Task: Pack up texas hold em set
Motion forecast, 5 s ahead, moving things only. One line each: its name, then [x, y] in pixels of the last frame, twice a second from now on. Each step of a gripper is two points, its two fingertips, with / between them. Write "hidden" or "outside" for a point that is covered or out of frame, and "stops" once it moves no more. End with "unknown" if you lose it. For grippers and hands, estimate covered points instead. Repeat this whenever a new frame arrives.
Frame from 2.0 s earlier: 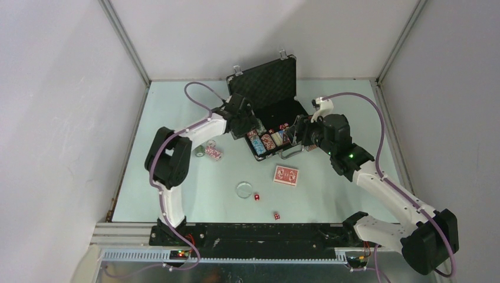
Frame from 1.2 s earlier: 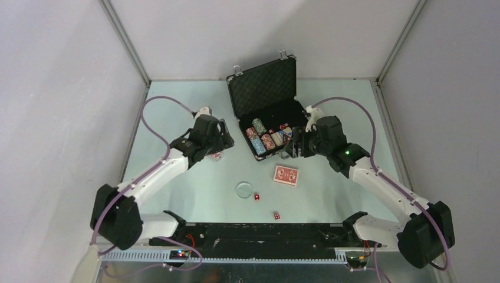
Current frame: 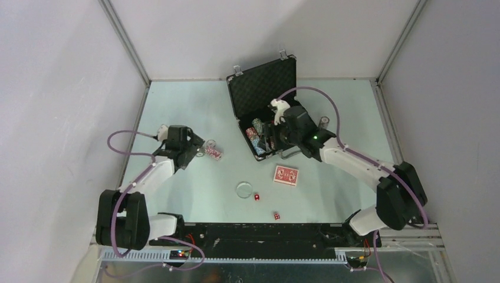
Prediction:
red and white chip stack: [214, 153] [214, 153] [214, 153] [214, 153] [241, 135] [281, 123] [293, 117] stops
green chip stack: [199, 151] [199, 151] [199, 151] [199, 151] hidden hidden hidden hidden [189, 150] stops
robot's left gripper: [189, 158]/[201, 142] [188, 157]/[200, 142] [183, 165]/[194, 149] [181, 166]/[191, 150] [186, 160]/[198, 146] [199, 145]/[215, 134] [188, 146]/[204, 138] [196, 138]/[213, 133] [204, 142]/[219, 139] stops
robot's right gripper: [258, 145]/[270, 140] [219, 150]/[232, 141] [209, 158]/[221, 148] [212, 155]/[217, 150] [235, 146]/[241, 142] [284, 117]/[291, 115] [290, 113]/[296, 111] [283, 109]/[298, 105] [268, 108]/[282, 103] [268, 113]/[280, 110] [266, 112]/[277, 109]

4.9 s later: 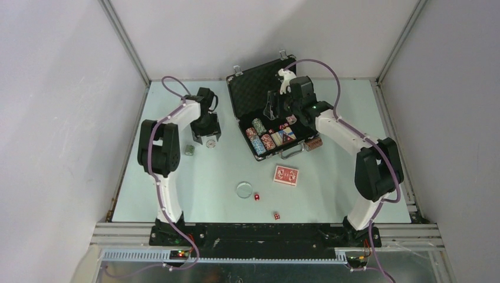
grey and white chip stack: [211, 144] [211, 144] [211, 144] [211, 144] [211, 144] [211, 144] [212, 146] [219, 149] [233, 142] [240, 152] [245, 154]
robot's left gripper: [202, 143]/[217, 140] [201, 148]/[215, 145] [202, 146]/[216, 143] [203, 146]/[216, 143] [207, 145]/[216, 143] [209, 145]/[216, 144] [209, 149]/[216, 147] [217, 149]/[223, 147] [233, 142]/[239, 141] [239, 151]/[245, 154] [245, 150]/[250, 155]
robot's right gripper: [265, 112]/[277, 109] [265, 111]/[277, 108] [261, 130]/[281, 127] [245, 137]/[262, 133] [241, 139]/[259, 132] [240, 142]/[260, 132] [250, 136]/[271, 128] [251, 137]/[269, 130] [252, 147]/[261, 142] [254, 142]/[263, 140] [249, 153]/[257, 150]

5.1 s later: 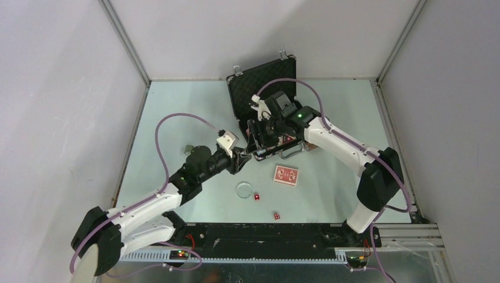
green chip stack: [189, 150] [189, 150] hidden hidden hidden hidden hidden hidden hidden [190, 150] [204, 145]
robot's left gripper: [245, 151]/[251, 156] [245, 149]/[254, 158] [216, 140]/[236, 148] [196, 145]/[217, 145] [192, 148]/[213, 145] [192, 148]/[213, 145] [192, 148]/[213, 145] [183, 145]/[202, 139] [180, 152]/[198, 146] [185, 153]/[196, 148] [201, 152]/[209, 148]
robot's right gripper: [247, 152]/[255, 150] [248, 153]/[248, 153] [255, 135]/[255, 135] [252, 134]/[252, 134] [252, 134]/[252, 134] [252, 135]/[252, 135] [255, 137]/[253, 127] [246, 120]/[252, 108] [260, 132]/[271, 127] [259, 134]/[270, 129] [257, 136]/[268, 131]

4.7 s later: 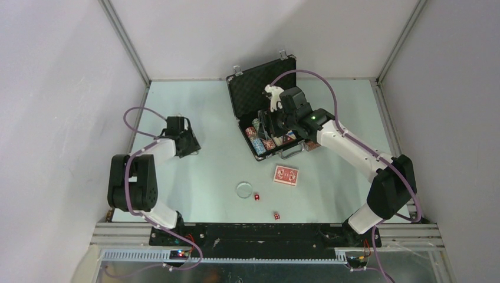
green chip stack: [192, 150] [216, 140] [236, 120] [245, 118] [257, 119] [288, 116] [295, 116] [300, 121] [306, 126] stops
robot's left gripper: [191, 152]/[199, 148] [213, 142]/[220, 138] [237, 123]/[241, 117] [243, 118]/[247, 113] [253, 121]/[258, 118] [288, 118]/[293, 113] [296, 119]/[300, 113] [294, 121]/[300, 113] [290, 125]/[297, 116] [253, 113]/[264, 107] [218, 142]/[232, 139]
robot's right gripper: [258, 135]/[268, 130] [259, 137]/[270, 133] [272, 132]/[283, 128] [274, 132]/[285, 129] [287, 127]/[298, 127] [311, 121]/[324, 124] [323, 119]/[336, 122] [323, 120]/[336, 123] [322, 120]/[334, 124] [306, 129]/[318, 132] [294, 120]/[305, 120]

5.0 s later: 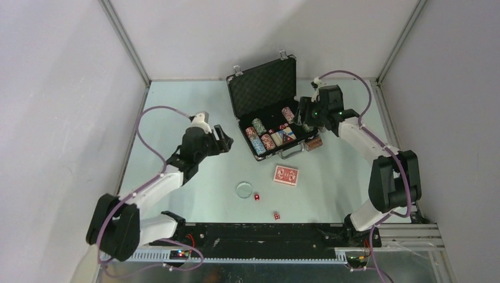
black poker case: [271, 108] [271, 108] [271, 108] [271, 108] [264, 108] [256, 108] [248, 109] [248, 111] stops
red and white chip stack: [289, 115] hidden [289, 115] [289, 115] [283, 115] [275, 116] [268, 117] [267, 120] [266, 122] [265, 125] [264, 126]
green chip stack: [308, 127] [308, 127] [308, 127] [308, 127] [301, 127] [293, 128] [286, 130] [283, 134] [281, 138] [278, 143] [277, 144]
robot's left gripper: [218, 142]/[232, 139] [212, 144]/[227, 144] [230, 139]/[243, 137] [236, 134]/[247, 128] [239, 128]/[241, 127] [235, 126]/[235, 126] [217, 125]/[217, 125] [213, 128]/[216, 127] [208, 134]/[212, 132] [207, 135]/[210, 132] [209, 149]/[215, 147]
robot's right gripper: [293, 120]/[305, 121] [264, 142]/[285, 138] [292, 120]/[311, 122] [294, 119]/[312, 121] [295, 119]/[312, 120] [286, 127]/[303, 126] [286, 121]/[302, 122] [284, 112]/[293, 114] [287, 120]/[287, 120] [282, 133]/[283, 134] [298, 119]/[316, 130]

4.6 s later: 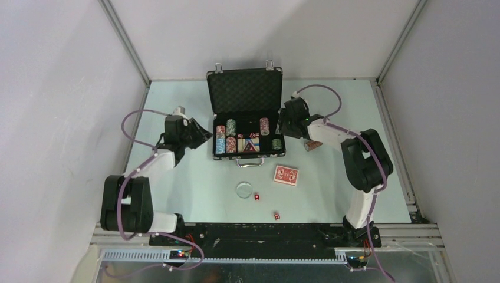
orange-brown chip stack: [313, 144] [313, 144] [313, 144] [310, 143] [295, 137] [277, 124] stops
robot's left gripper: [208, 137]/[212, 134] [205, 151]/[213, 149] [197, 148]/[214, 144] [196, 146]/[213, 143] [198, 146]/[215, 144] [200, 145]/[217, 145] stops
robot's right gripper: [277, 130]/[289, 133] [305, 129]/[322, 142] [310, 138]/[321, 151] [312, 142]/[316, 146] [292, 135]/[298, 137] [272, 120]/[278, 120] [275, 121]/[281, 120] [272, 122]/[279, 122] [287, 116]/[303, 117] [315, 132]/[331, 135] [318, 121]/[333, 127]

